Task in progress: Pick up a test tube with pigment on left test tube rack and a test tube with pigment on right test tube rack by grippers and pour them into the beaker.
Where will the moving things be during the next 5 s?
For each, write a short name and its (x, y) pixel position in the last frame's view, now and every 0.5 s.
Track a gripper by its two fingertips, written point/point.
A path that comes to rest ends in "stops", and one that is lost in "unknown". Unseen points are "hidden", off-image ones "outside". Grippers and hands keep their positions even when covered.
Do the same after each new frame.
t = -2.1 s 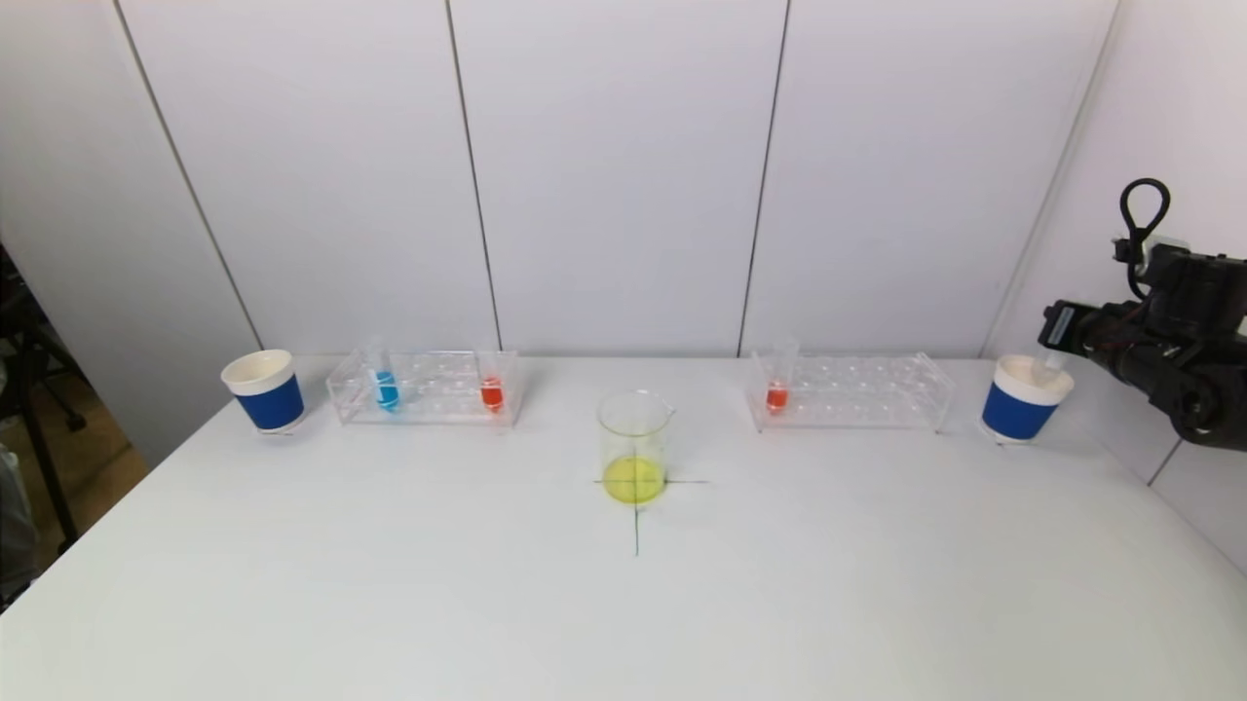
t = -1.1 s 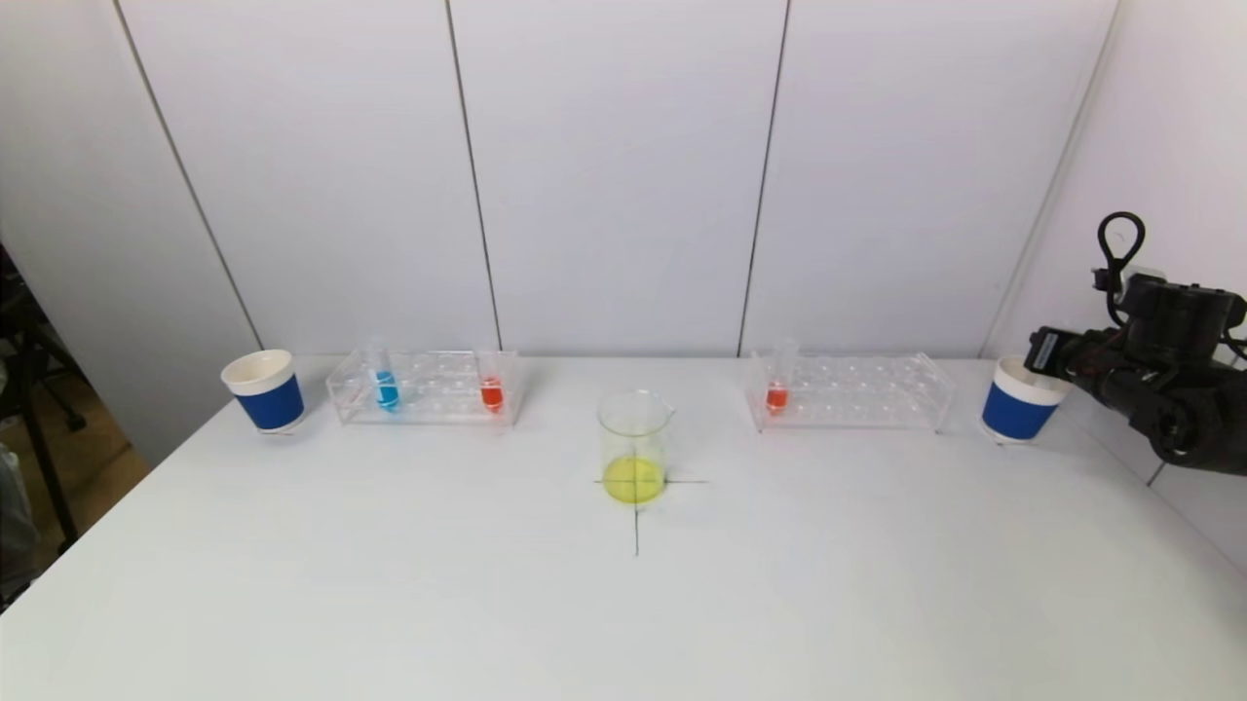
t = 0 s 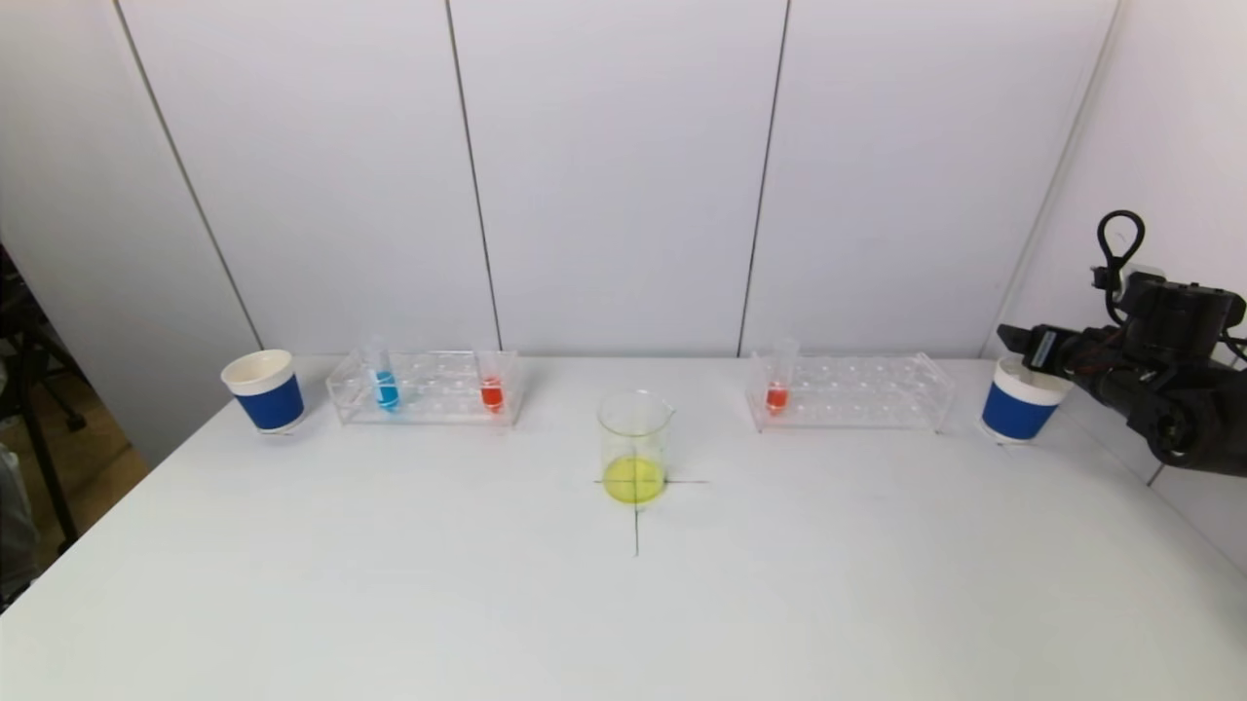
robot's right gripper: (1011, 322)/(1096, 342) (1008, 312)/(1094, 331) (985, 273)/(1078, 290) (996, 303)/(1102, 316) (1109, 331)/(1237, 346) (1220, 402)/outside outside outside outside outside outside

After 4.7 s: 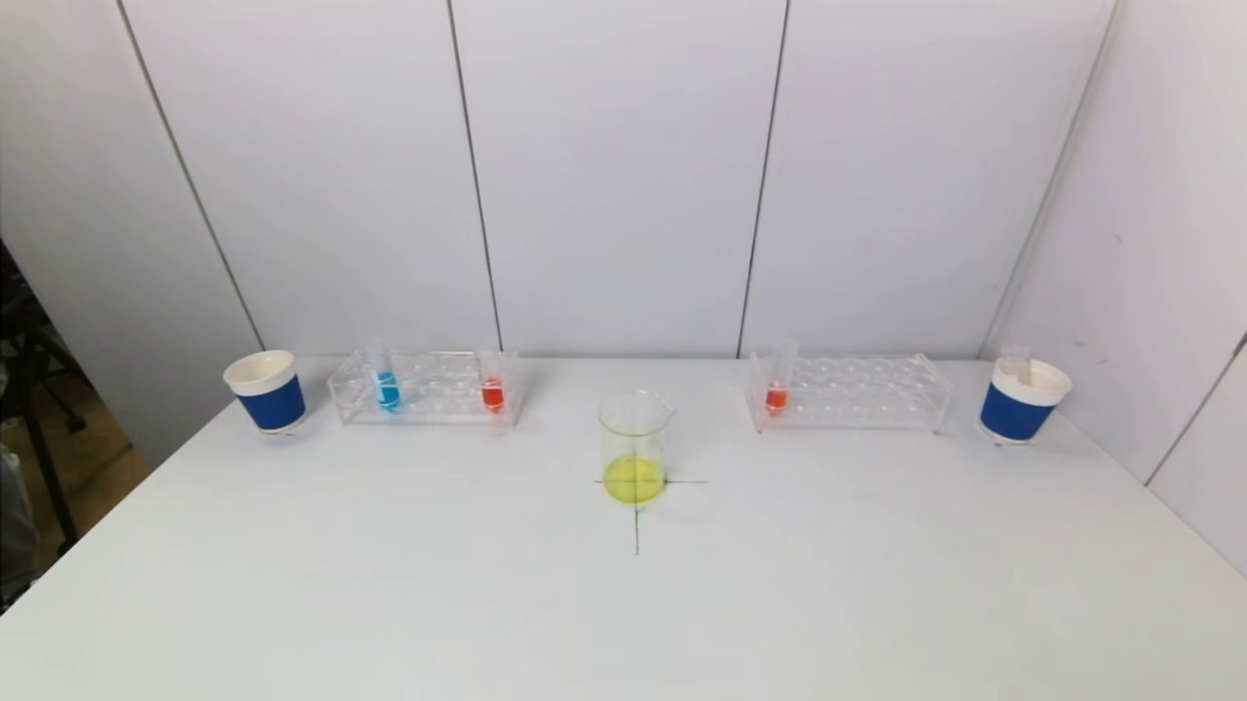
robot's left gripper: outside outside outside outside outside outside/(133, 334) (209, 296)/(314, 299) (268, 321)/(351, 326) (285, 341)/(363, 345) (299, 345)/(373, 349) (306, 346)/(379, 350)

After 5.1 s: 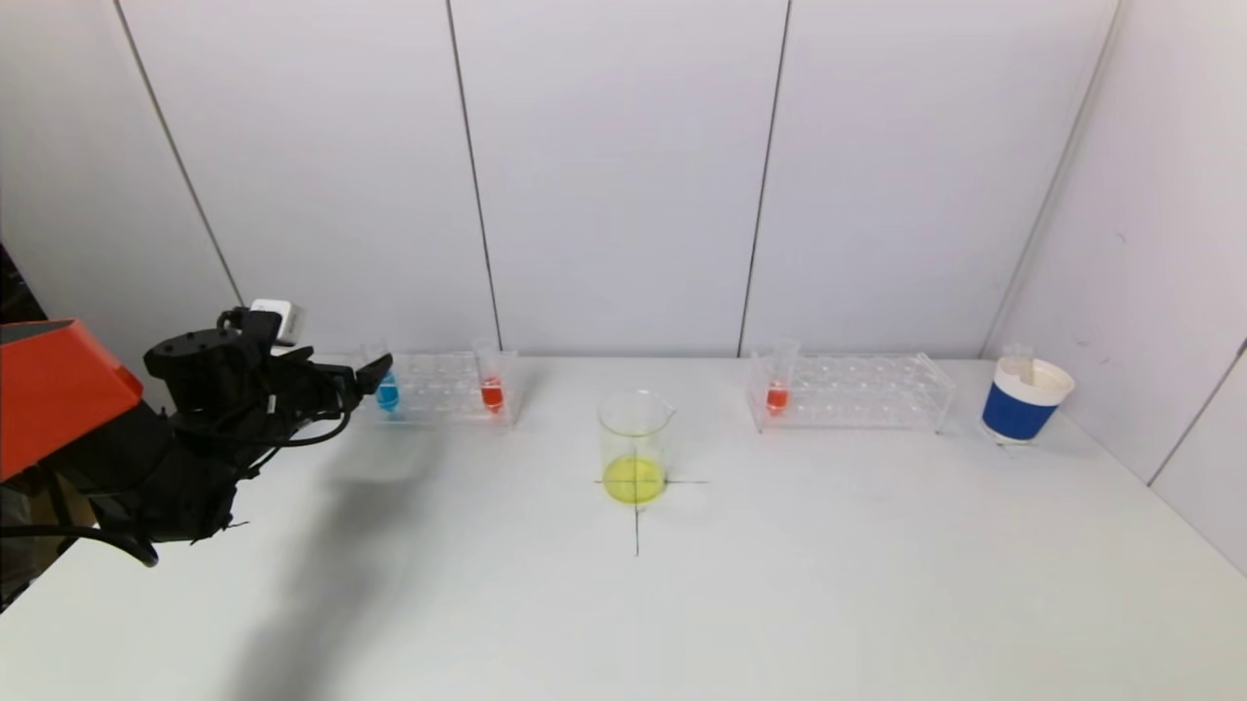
robot's left gripper: (307, 346)/(380, 350) (318, 339)/(389, 344) (327, 337)/(397, 343) (329, 339)/(398, 344) (332, 339)/(401, 345) (333, 336)/(402, 342) (333, 334)/(402, 340) (339, 336)/(398, 341) (361, 338)/(377, 339) stops

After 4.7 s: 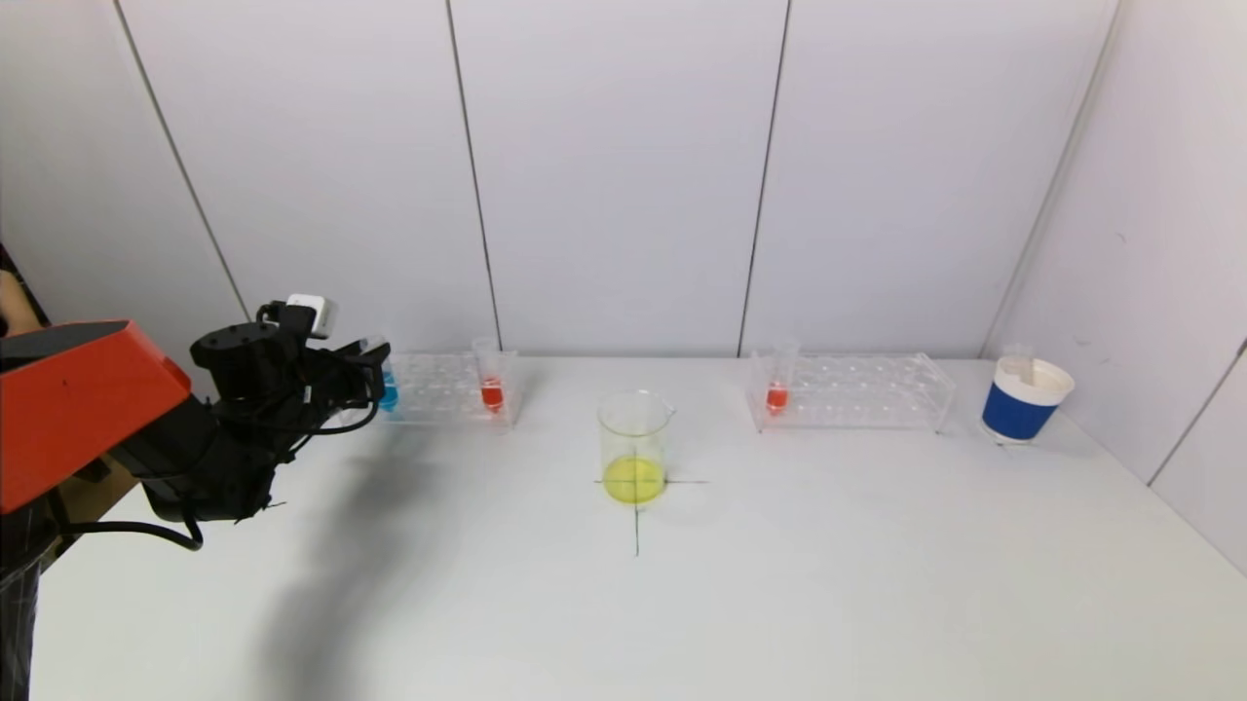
test tube for blue pigment: (382, 376) (380, 367) (372, 343) (365, 310) (368, 263) (399, 209) (449, 193) (512, 206) (532, 226) (552, 246) (573, 267)
robot's left gripper: (361, 338)/(377, 339) (358, 328)/(373, 330) (349, 302)/(365, 303) (341, 267)/(357, 269) (342, 214)/(359, 216) (377, 152)/(395, 156) (440, 133)/(458, 141) (506, 155)/(522, 166) (530, 183)/(544, 197) (558, 209)/(568, 226) (590, 234)/(597, 254)

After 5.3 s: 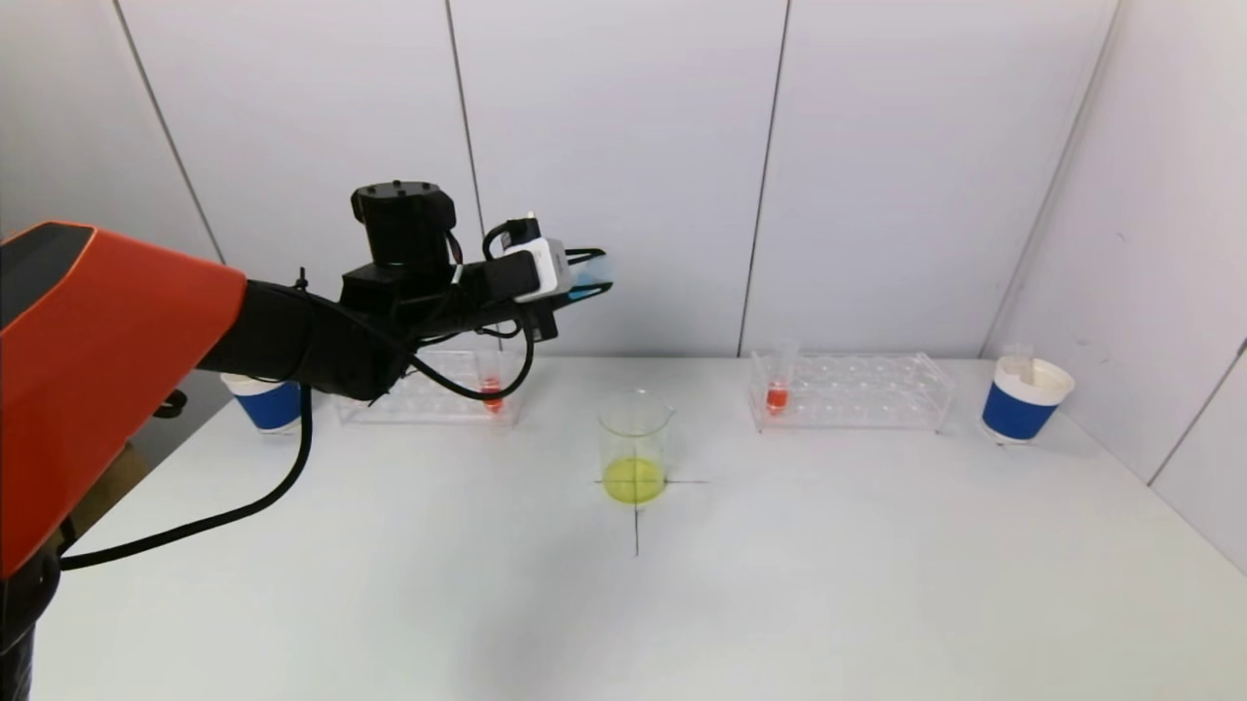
test tube for blue pigment: (585, 278) (599, 289) (604, 308) (604, 336) (606, 347) stops
robot's left gripper: (602, 248)/(607, 268) (618, 259)/(624, 280) (618, 282)/(623, 302) (620, 315)/(623, 335) (622, 329)/(623, 348) (621, 327)/(623, 346) (619, 330)/(619, 349) (619, 338)/(618, 357) stops

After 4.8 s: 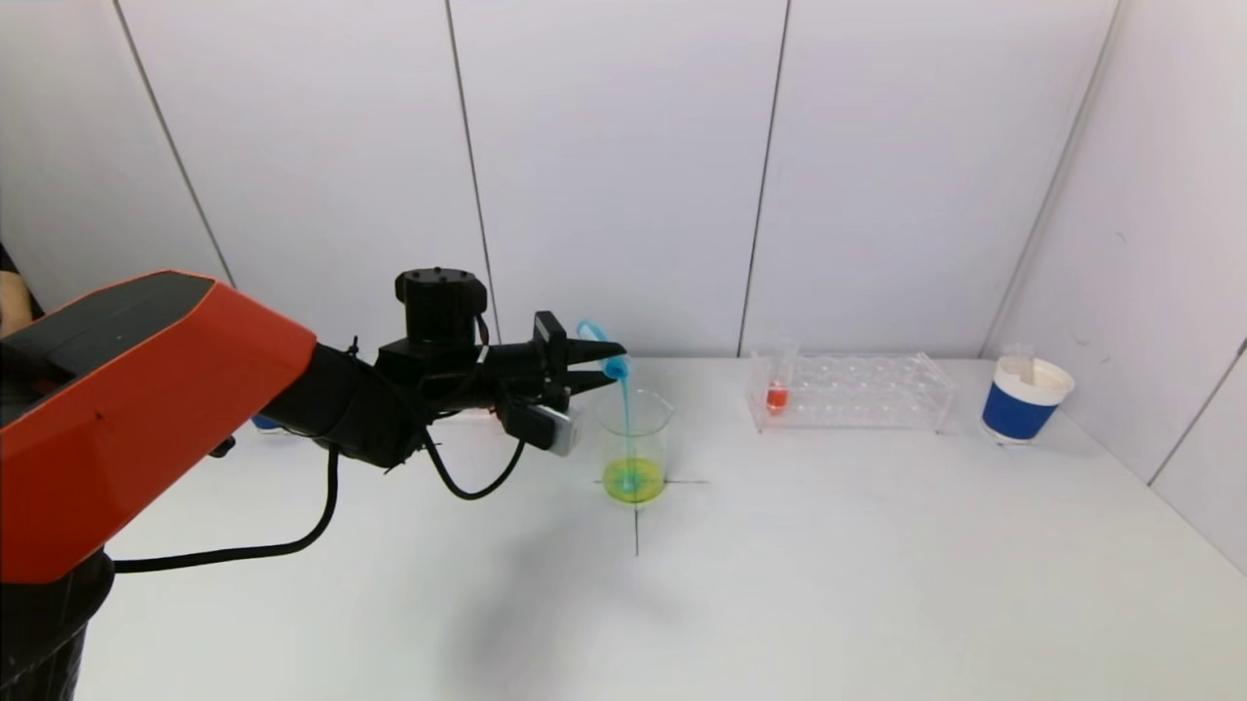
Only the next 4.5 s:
test tube for blue pigment: (604, 350) (608, 344) (610, 337) (610, 332) (610, 329) (613, 333) (615, 346) (599, 314) (534, 251) (464, 208)
robot's left gripper: (621, 344)/(618, 361) (622, 338)/(618, 354) (624, 333)/(620, 349) (624, 332)/(619, 347) (624, 329)/(619, 343) (627, 330)/(621, 345) (631, 341)/(627, 358) (616, 292)/(620, 311) (540, 196)/(555, 209) (432, 156)/(451, 164)

